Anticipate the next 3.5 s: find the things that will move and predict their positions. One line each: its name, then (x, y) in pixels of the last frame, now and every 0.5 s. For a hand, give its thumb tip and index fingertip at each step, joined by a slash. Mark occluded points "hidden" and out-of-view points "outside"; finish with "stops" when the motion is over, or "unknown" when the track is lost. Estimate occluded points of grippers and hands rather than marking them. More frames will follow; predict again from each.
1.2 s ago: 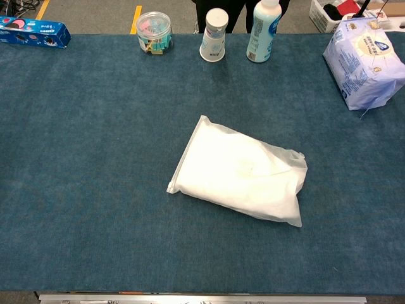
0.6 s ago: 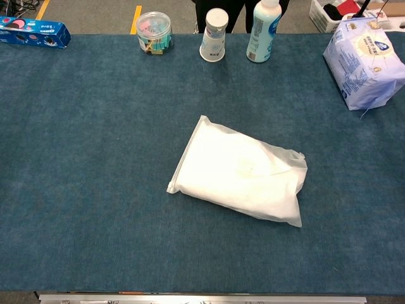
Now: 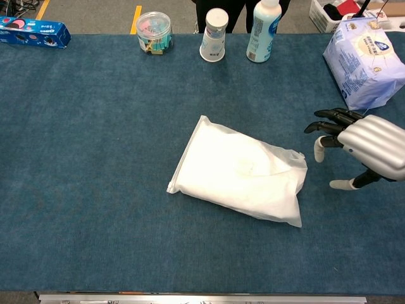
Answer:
five-fingered robot hand: (331, 184)/(319, 160) (308, 191)/(291, 165) (310, 196)/(293, 170) (304, 198)/(287, 173) (305, 200)/(287, 175) (309, 201)/(290, 176) (328, 186)/(307, 155) (351, 163)/(328, 123)

